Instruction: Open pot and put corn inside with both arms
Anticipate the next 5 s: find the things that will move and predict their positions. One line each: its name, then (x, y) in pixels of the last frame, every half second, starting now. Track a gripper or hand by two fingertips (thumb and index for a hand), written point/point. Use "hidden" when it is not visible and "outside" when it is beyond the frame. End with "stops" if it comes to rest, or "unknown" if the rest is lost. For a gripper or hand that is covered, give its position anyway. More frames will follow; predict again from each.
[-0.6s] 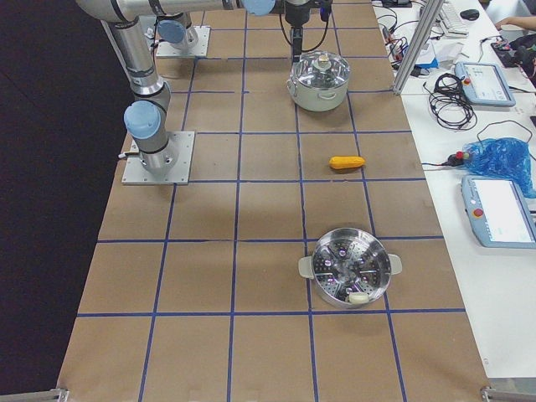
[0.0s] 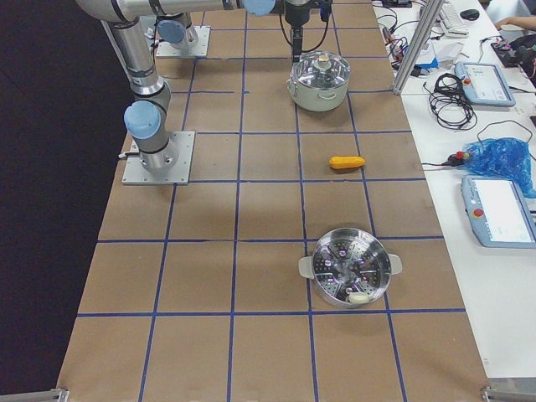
glass pot lid: (322, 68) (322, 68) (322, 68) (322, 68) (323, 64) (328, 44) (334, 25) (331, 28) (327, 34) (323, 40) (322, 40)
yellow corn cob: (347, 162) (347, 162) (347, 162) (347, 162) (347, 162) (347, 162) (347, 162) (347, 161) (347, 160) (347, 159) (337, 126)
left gripper: (296, 62)/(296, 55) (296, 62)/(296, 55) (296, 62)/(296, 55) (296, 63)/(296, 56) (297, 67)/(297, 60) (309, 83)/(309, 76) (322, 100)/(322, 92) (330, 121)/(329, 114) (337, 143)/(336, 136) (344, 165)/(343, 158) (334, 132)/(333, 126)
right gripper: outside outside outside (329, 53)/(322, 45) (328, 60)/(321, 53) (332, 39)/(327, 33) (336, 17)/(332, 14) (333, 21)/(329, 18) (329, 28)/(326, 24) (325, 34)/(323, 31) (325, 34)/(322, 31)

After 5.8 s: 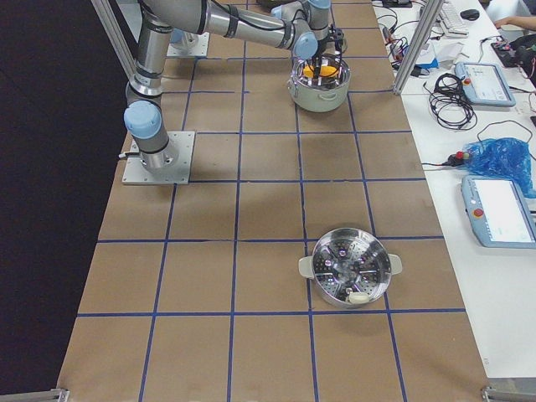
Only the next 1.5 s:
human hand: (498, 26)/(492, 23) (465, 23)/(455, 14) (458, 21)/(448, 14) (454, 20)/(444, 15)

